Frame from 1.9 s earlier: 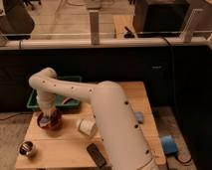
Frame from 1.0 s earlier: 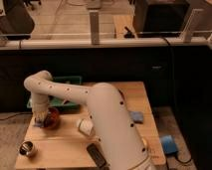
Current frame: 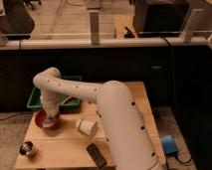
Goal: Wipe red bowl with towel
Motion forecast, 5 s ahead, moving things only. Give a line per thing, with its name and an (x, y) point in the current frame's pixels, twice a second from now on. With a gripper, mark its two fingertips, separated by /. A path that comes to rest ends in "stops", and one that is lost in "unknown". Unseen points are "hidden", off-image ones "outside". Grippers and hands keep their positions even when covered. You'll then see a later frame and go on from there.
blue-gray towel: (49, 121) (46, 117) (41, 120) (41, 125) (44, 126) (50, 122) (47, 117) (41, 118) (39, 123) (42, 126) (46, 125)
robot's right gripper: (49, 118)/(48, 117) (46, 112)/(45, 112) (40, 116)/(39, 115) (38, 123)/(37, 123) (44, 124)/(42, 124) (52, 118)/(51, 118) (47, 113)/(46, 112) (41, 113)/(39, 113) (38, 120)/(36, 120) (42, 124)/(41, 124) (46, 122)/(45, 122)

